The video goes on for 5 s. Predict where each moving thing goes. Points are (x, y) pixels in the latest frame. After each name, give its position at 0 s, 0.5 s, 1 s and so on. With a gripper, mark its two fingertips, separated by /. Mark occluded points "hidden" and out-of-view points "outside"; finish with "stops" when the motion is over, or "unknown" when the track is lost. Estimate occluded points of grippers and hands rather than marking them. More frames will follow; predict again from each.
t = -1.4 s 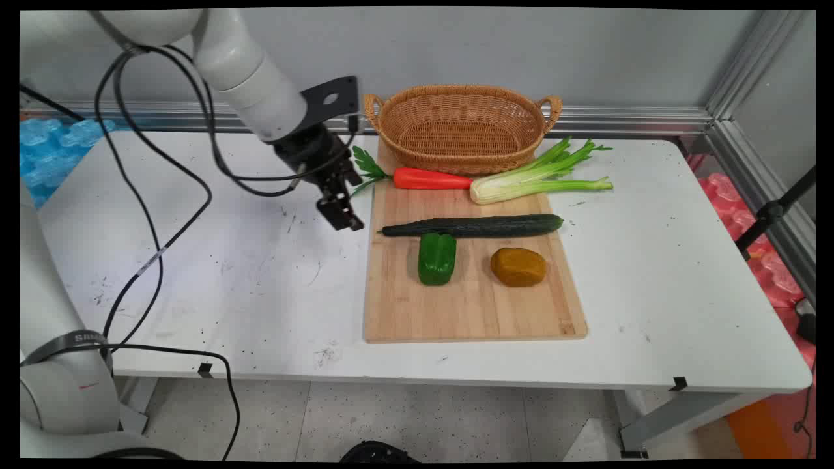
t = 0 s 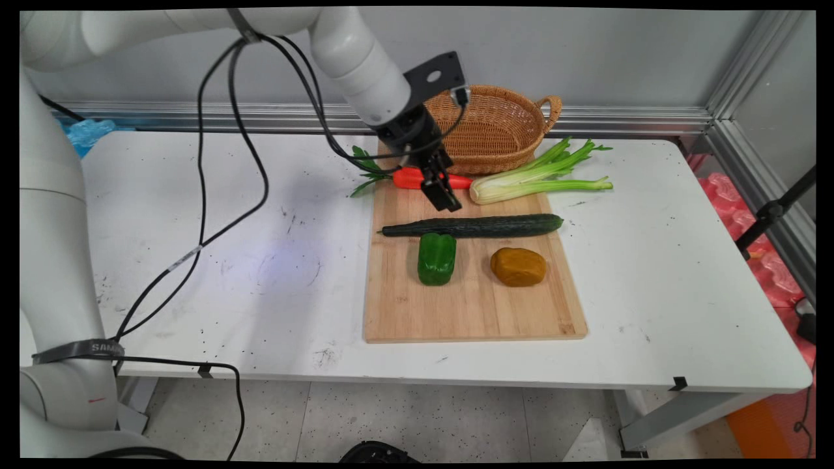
dark green cucumber: (474, 227) (474, 227) (474, 227) (474, 227) (474, 227) (474, 226) (476, 214) (477, 181) (473, 133) (467, 105) (466, 106)
black robot gripper: (452, 208)/(447, 169) (459, 221)/(457, 182) (468, 232)/(466, 195) (475, 237)/(472, 201) (479, 241)/(476, 208) (482, 238)/(479, 215) (483, 224)/(481, 205) (485, 191)/(482, 172) (480, 142)/(477, 124) (475, 115)/(472, 97) (473, 114)/(470, 97)

